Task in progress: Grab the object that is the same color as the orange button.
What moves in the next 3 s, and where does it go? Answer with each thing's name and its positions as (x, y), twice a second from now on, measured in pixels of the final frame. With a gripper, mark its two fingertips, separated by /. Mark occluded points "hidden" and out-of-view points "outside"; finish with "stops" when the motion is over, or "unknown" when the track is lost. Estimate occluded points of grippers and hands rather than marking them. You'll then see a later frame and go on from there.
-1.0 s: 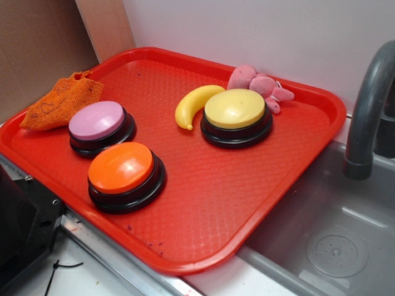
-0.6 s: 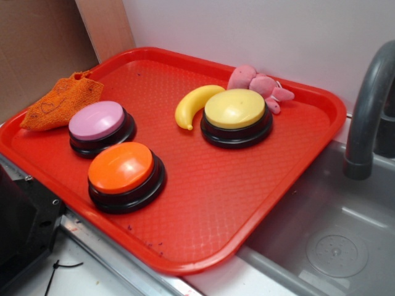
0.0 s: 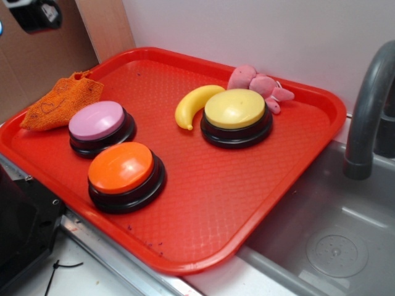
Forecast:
orange knitted cloth: (64, 103) (64, 103) (64, 104) (62, 111) (64, 109) (68, 107) (68, 105)
robot's right gripper: outside/(48, 26) (19, 79)/(67, 63) (28, 104)/(72, 90) (39, 121)/(80, 106) (45, 119)/(81, 107) (54, 116)/(79, 108) (60, 114)/(80, 109)

